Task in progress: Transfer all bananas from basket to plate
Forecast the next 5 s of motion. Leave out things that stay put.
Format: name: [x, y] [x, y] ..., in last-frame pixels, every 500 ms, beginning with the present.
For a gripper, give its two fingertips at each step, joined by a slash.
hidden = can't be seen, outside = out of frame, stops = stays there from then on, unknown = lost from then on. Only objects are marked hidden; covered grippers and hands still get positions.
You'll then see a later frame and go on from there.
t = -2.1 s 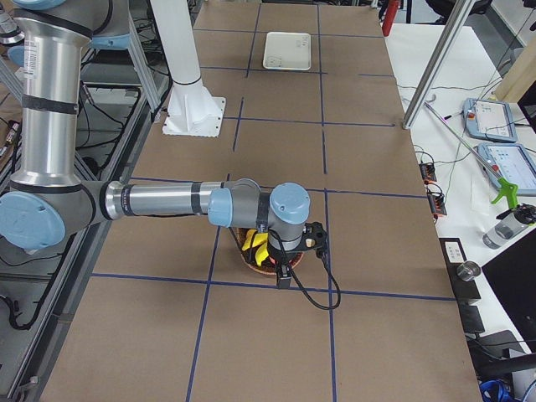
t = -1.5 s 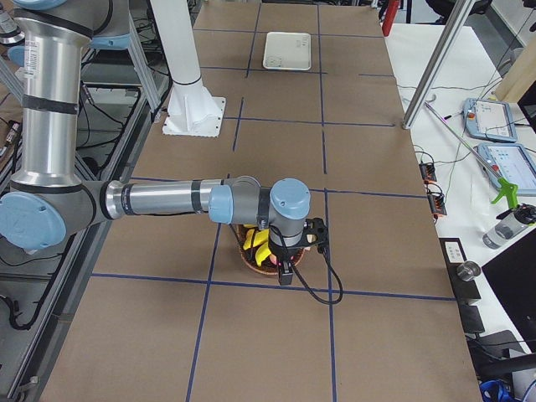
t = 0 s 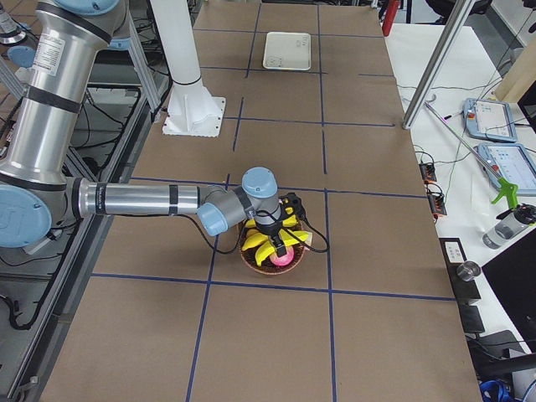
yellow banana: [279, 244] [279, 244] [280, 244] [281, 244] [285, 239] [294, 225] [302, 208] [303, 172] [304, 136] [299, 110] [296, 96]
robot's left gripper: outside/[288, 1] outside/[288, 1] outside/[288, 1] outside/[288, 1] outside/[288, 1] outside/[289, 1] outside/[299, 1] outside/[305, 3] [313, 14]/[309, 17] [313, 30]/[312, 32] [310, 46]/[313, 46]
robot's right gripper: [269, 233]/[280, 253] [267, 238]/[279, 256] [267, 244]/[278, 260] [270, 246]/[278, 258] [273, 247]/[278, 255] [280, 245]/[285, 254] [292, 206]/[297, 215] [296, 163]/[300, 172] [294, 128]/[296, 136] [288, 110]/[289, 118] [283, 92]/[284, 100]

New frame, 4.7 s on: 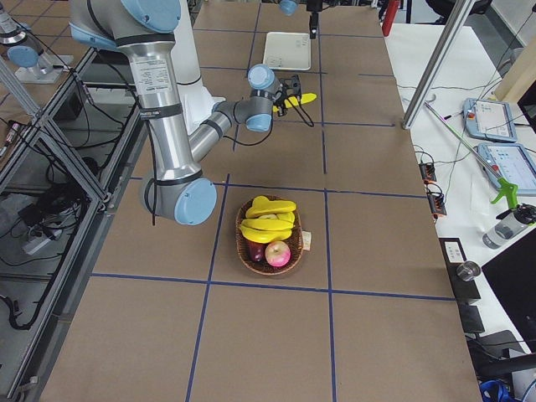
yellow banana: [296, 101] [297, 91] [298, 81] [298, 74] [297, 73] [296, 73] [296, 73] [297, 73] [296, 62] [295, 49] [294, 35]
robot's left gripper: [311, 39]/[312, 40] [309, 52]/[312, 51] [305, 62]/[310, 60] [298, 72]/[302, 70] [293, 77]/[297, 75] [294, 78]/[296, 78] [297, 78]/[298, 78] [298, 78]/[299, 77] [302, 67]/[304, 67] [297, 51]/[300, 53] [296, 37]/[300, 39]
robot's right gripper: [285, 102]/[286, 110] [283, 86]/[284, 94] [286, 78]/[287, 86] [286, 72]/[286, 80] [284, 73]/[285, 80] [284, 73]/[284, 80] [284, 70]/[284, 82] [283, 64]/[284, 84] [291, 77]/[291, 98] [299, 101]/[298, 121] [298, 131]/[301, 151]

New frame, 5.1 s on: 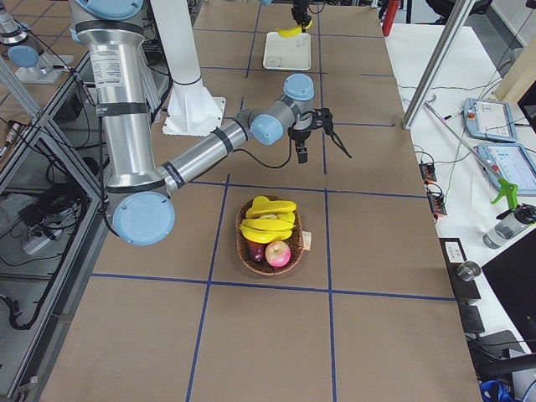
yellow banana: [271, 207] [271, 207] [271, 207] [271, 207] [271, 207] [271, 207] [271, 207] [271, 207] [271, 207] [272, 205] [278, 187]
robot's right gripper: [297, 141]/[301, 161] [294, 159]/[300, 180] [293, 160]/[300, 181] [293, 160]/[299, 182] [284, 176]/[290, 198] [274, 186]/[279, 207] [265, 191]/[268, 209] [261, 198]/[263, 212] [260, 204]/[263, 217] [261, 207]/[263, 215] [264, 199]/[266, 207]

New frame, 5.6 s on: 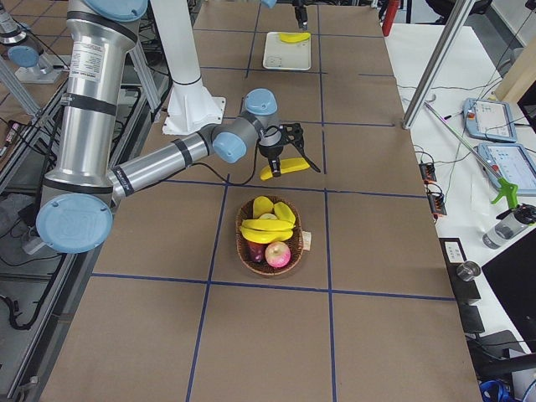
yellow banana: [285, 167] [289, 136] [294, 106] [296, 86] [295, 77] [294, 71] [293, 69] [293, 69] [293, 69] [293, 69] [293, 60]
robot's left gripper: [300, 29]/[304, 31] [304, 36]/[308, 37] [304, 44]/[308, 42] [301, 52]/[306, 48] [300, 64]/[302, 60] [300, 71]/[302, 68] [298, 74]/[300, 72] [296, 76]/[298, 74] [296, 76]/[297, 75] [298, 75]/[299, 75] [304, 66]/[306, 66]
robot's right gripper: [275, 168]/[277, 177] [286, 132]/[288, 141] [287, 99]/[288, 107] [287, 84]/[288, 92] [286, 76]/[287, 84] [283, 69]/[284, 77] [283, 68]/[284, 76] [283, 68]/[284, 77] [283, 66]/[284, 79] [279, 60]/[281, 80] [282, 78]/[282, 97]

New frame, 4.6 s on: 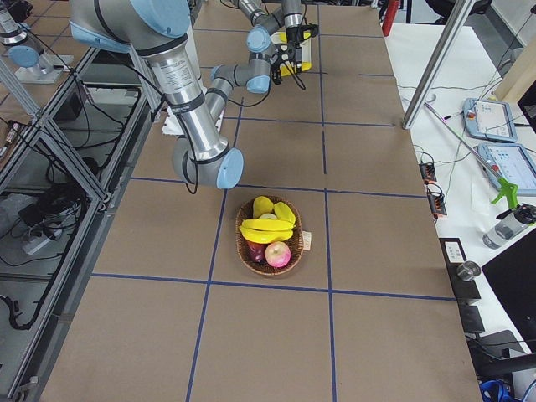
yellow banana: [293, 69] [293, 59] [294, 49] [294, 39] [294, 41] stops
robot's left gripper: [298, 75]/[300, 74] [304, 63]/[307, 63] [303, 45]/[306, 47] [299, 38]/[303, 40] [299, 38]/[304, 40] [303, 25]/[312, 27] [304, 27]/[312, 27] [302, 30]/[310, 31] [302, 34]/[309, 35] stops
robot's right gripper: [278, 61]/[280, 81] [283, 82]/[283, 101] [288, 106]/[288, 124] [287, 119]/[288, 137] [287, 121]/[288, 138] [278, 140]/[282, 158] [263, 166]/[266, 185] [264, 187]/[264, 206] [261, 206]/[260, 223] [257, 211]/[256, 228] [256, 214]/[255, 230]

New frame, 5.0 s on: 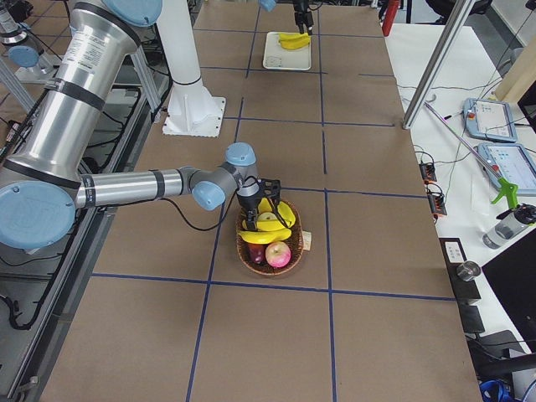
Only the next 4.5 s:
yellow banana: [267, 224] [266, 224] [263, 221] [261, 217] [262, 217] [263, 216] [265, 212] [274, 185] [284, 155] [294, 124]
robot's left gripper: [301, 35]/[309, 37] [301, 36]/[309, 37] [300, 37]/[308, 39] [300, 41]/[307, 43] [300, 41]/[307, 43] [299, 41]/[307, 43] [300, 41]/[307, 43] [300, 41]/[307, 43] [301, 47]/[309, 48] [305, 53]/[314, 53]
robot's right gripper: [256, 214]/[255, 230] [253, 220]/[252, 232] [253, 223]/[252, 232] [250, 222]/[250, 229] [251, 220]/[251, 228] [253, 218]/[253, 225] [254, 214]/[254, 221] [265, 208]/[266, 215] [287, 167]/[288, 173] [287, 127]/[288, 133]

